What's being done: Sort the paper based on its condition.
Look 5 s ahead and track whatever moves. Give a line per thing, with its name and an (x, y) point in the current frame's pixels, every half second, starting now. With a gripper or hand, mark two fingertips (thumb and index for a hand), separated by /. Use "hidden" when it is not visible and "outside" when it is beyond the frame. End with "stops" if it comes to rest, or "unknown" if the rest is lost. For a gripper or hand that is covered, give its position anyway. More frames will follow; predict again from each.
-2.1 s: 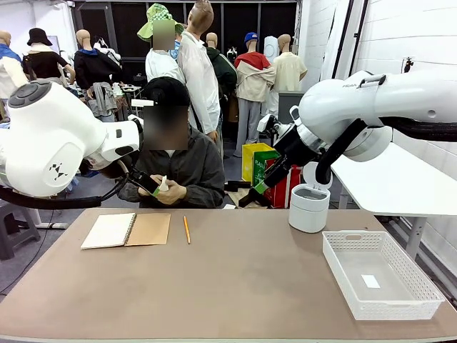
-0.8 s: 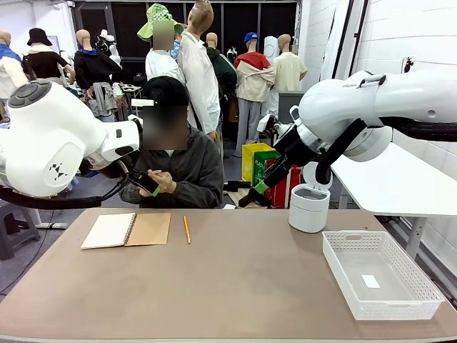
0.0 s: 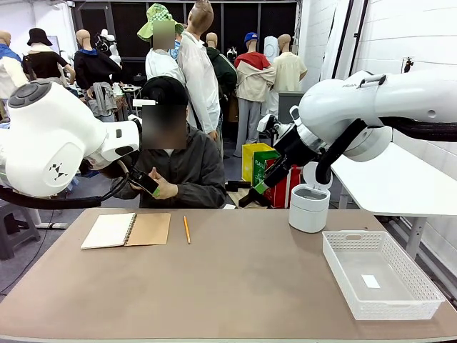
crumpled paper ball: hidden hidden (208, 243) (205, 274) stops
orange pencil: (187, 229) (187, 229) (187, 229) (187, 229) (183, 227) (158, 214) (132, 201) (111, 195) (104, 217) (103, 222) (103, 223)
hand on the left: (153, 171)/(152, 184) (142, 192)/(138, 201) (139, 201)/(136, 209) (140, 200)/(136, 208) (139, 197)/(135, 206) (130, 195)/(127, 204) (121, 192)/(118, 201) (114, 195)/(111, 204) (114, 222)/(112, 230) (114, 229)/(113, 236) (115, 230)/(114, 238)
hand on the right: (154, 169)/(143, 184) (167, 191)/(167, 202) (207, 228)/(204, 238) (204, 222)/(194, 225) (184, 221)/(178, 228) (167, 219)/(161, 228) (149, 216)/(143, 227) (134, 216)/(128, 229) (131, 223)/(124, 236) (129, 226)/(121, 239) (128, 228)/(120, 242)
robot's right gripper: (267, 177)/(258, 190) (267, 177)/(258, 190) (267, 177)/(258, 190) (267, 177)/(258, 190) (267, 177)/(258, 190) (266, 178)/(256, 192) (247, 199)/(239, 215) (233, 213)/(226, 229) (232, 212)/(225, 229) (223, 225)/(216, 242) (214, 237)/(209, 255)

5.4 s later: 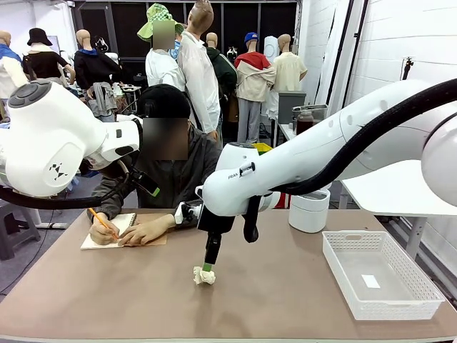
crumpled paper ball: (204, 274) (204, 274) (204, 274) (204, 274) (204, 274) (203, 271) (201, 272) (200, 271) (220, 224) (257, 203) (270, 194)
hand on the right: (128, 230)/(119, 244) (128, 230)/(119, 244) (128, 230)/(119, 244) (127, 231)/(119, 244) (122, 236)/(119, 244) stops
robot's right gripper: (211, 249)/(207, 268) (208, 255)/(205, 274) (208, 256)/(206, 275) (209, 260)/(206, 278) (208, 264)/(206, 281) (207, 267)/(205, 283) (206, 271)/(204, 280) (205, 273)/(205, 275) (226, 228)/(225, 230) (271, 200)/(269, 202) (274, 200)/(272, 201)

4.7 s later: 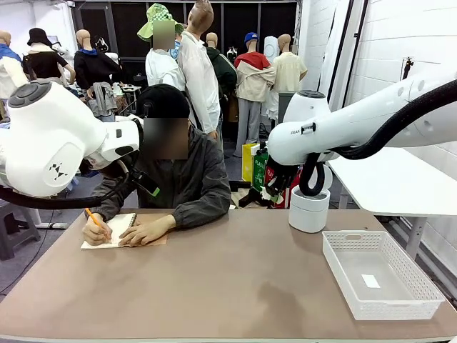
crumpled paper ball: (271, 194) (272, 193) (286, 184) (303, 179) (311, 183) (313, 188) (313, 190) hidden hidden hidden hidden
orange pencil: (98, 224) (98, 224) (97, 224) (97, 223) (97, 223) (97, 223) (97, 223) hidden hidden (104, 192) (98, 211)
hand on the left: (109, 233)/(106, 239) (109, 233)/(106, 239) (109, 233)/(105, 239) (108, 233)/(105, 239) (108, 232)/(105, 239) (108, 232)/(105, 239) (113, 225)/(110, 231) (134, 192)/(130, 191) (155, 158)/(150, 151) (131, 187)/(127, 188) (108, 221)/(106, 228)
robot's right gripper: (275, 200)/(273, 201) (275, 199)/(273, 201) (291, 188)/(288, 189) (305, 182)/(302, 183) (311, 185)/(309, 186) (314, 190)/(311, 191) (315, 191)/(311, 192) (321, 187)/(306, 192) (323, 183)/(302, 189) stops

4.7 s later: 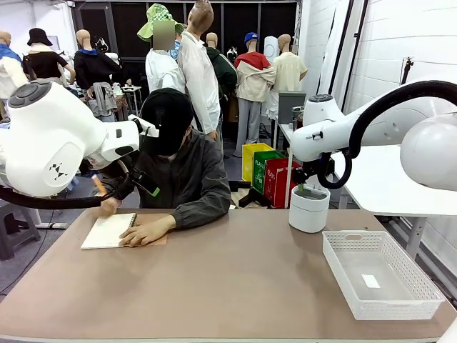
orange pencil: (104, 192) (94, 224) (94, 224) (94, 224) (94, 224) (91, 223) stops
hand on the left: (116, 206)/(112, 213) (104, 231)/(102, 238) (104, 231)/(102, 239) (104, 232)/(103, 239) (104, 232)/(102, 239) (101, 231)/(99, 238) (101, 231)/(99, 238) stops
robot's right gripper: (323, 184)/(301, 190) (323, 184)/(301, 190) (320, 183)/(299, 188) (296, 178)/(276, 183) (279, 178)/(262, 188) (272, 179)/(260, 190) (274, 180)/(263, 192) (272, 179)/(263, 191) (269, 172)/(259, 183) stops

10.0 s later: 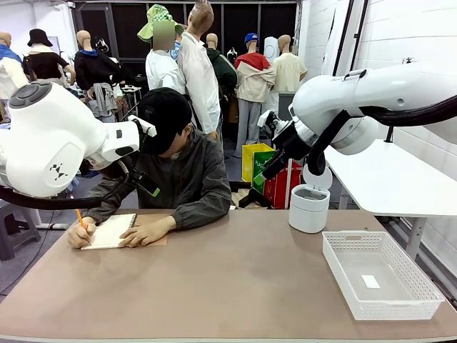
orange pencil: (83, 224) (83, 224) (82, 224) (81, 224) (81, 224) (81, 224) (76, 222) (92, 224) (131, 221) (174, 234) (184, 237)
hand on the left: (93, 231)/(90, 240) (93, 231)/(90, 240) (92, 231)/(89, 240) (91, 231)/(89, 240) (91, 231)/(87, 240) (91, 231)/(86, 240) (87, 231)/(83, 239) (90, 234)/(85, 233) (116, 223)/(111, 227) (119, 235)/(114, 241) (120, 235)/(113, 239)
hand on the right: (121, 237)/(119, 245) (121, 237)/(119, 245) (121, 237)/(119, 245) (121, 237)/(119, 245) (121, 237)/(119, 245) (121, 237)/(119, 245) (121, 237)/(119, 245) (123, 232)/(121, 240) (138, 218)/(140, 223) (173, 230)/(178, 232) (181, 233)/(187, 234)

